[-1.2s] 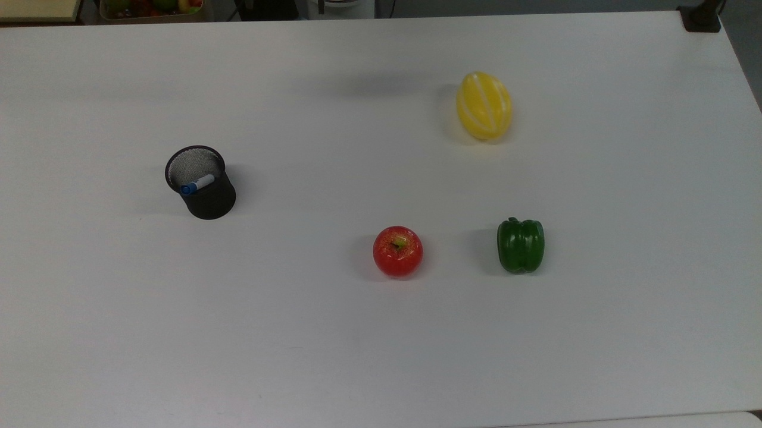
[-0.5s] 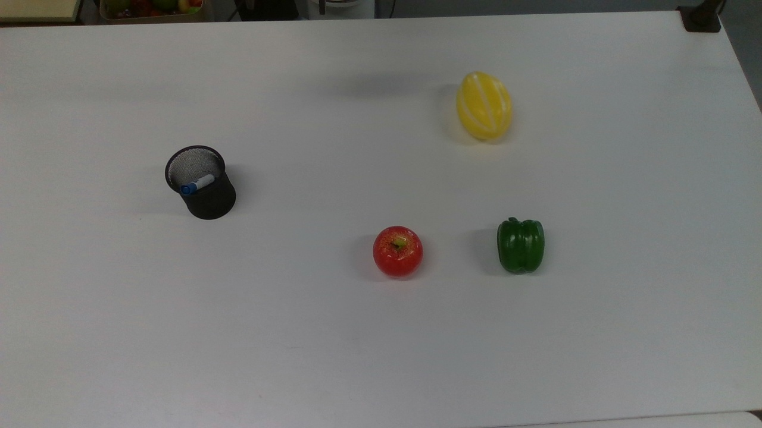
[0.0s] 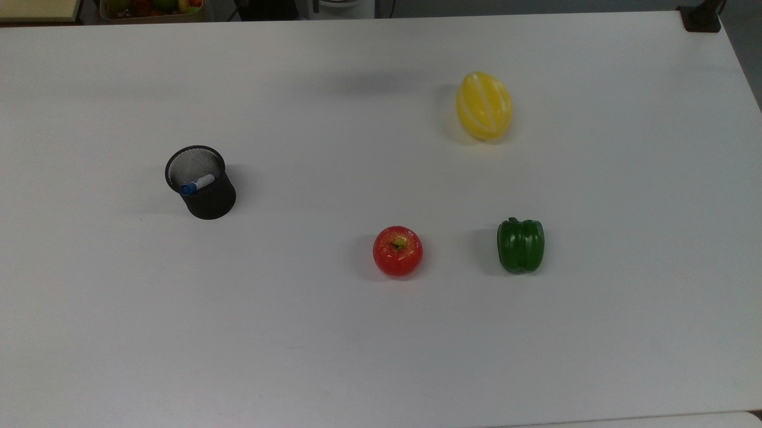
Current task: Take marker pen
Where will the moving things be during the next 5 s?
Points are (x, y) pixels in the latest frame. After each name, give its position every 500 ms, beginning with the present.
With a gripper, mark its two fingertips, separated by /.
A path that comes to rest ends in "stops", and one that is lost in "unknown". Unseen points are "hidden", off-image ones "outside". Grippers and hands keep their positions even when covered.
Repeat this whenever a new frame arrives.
blue and white marker pen: (200, 183) (200, 183) (200, 183) (200, 183) (200, 183) (200, 183) (200, 183) (200, 183) (197, 183) (189, 174) (186, 151)
gripper: (248, 3)/(312, 9) outside/(257, 5) (122, 22)/(186, 34) (113, 92)/(176, 104) (140, 152)/(200, 161) (165, 190)/(218, 195) (175, 194)/(205, 198) (180, 195)/(197, 197) (179, 195)/(191, 197) (176, 189)/(187, 190) (150, 152)/(163, 154)

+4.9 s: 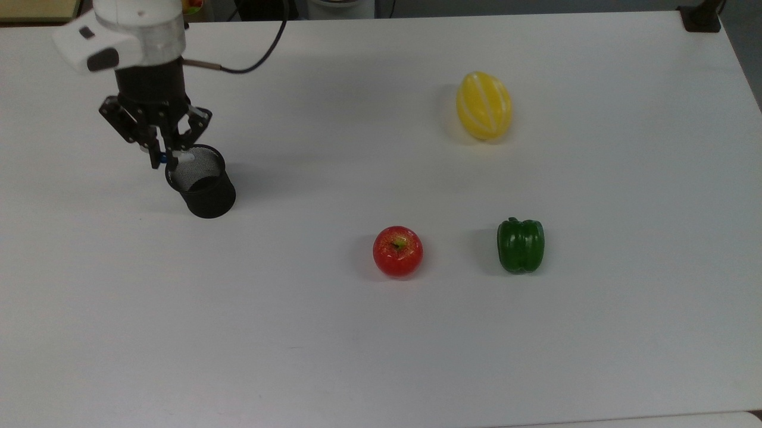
blue and white marker pen: (176, 157) (213, 134) (291, 100) (354, 78) (370, 95) (369, 123) (371, 142) (373, 151) stops
gripper: (159, 165)/(171, 167) (158, 128)/(172, 131) (290, 118)/(302, 119) (363, 91)/(374, 91) (363, 112)/(374, 112) (364, 142)/(374, 142) (360, 154)/(377, 154) (341, 152)/(393, 152) (317, 124)/(375, 126) (267, 36)/(330, 45) (254, 18)/(318, 27)

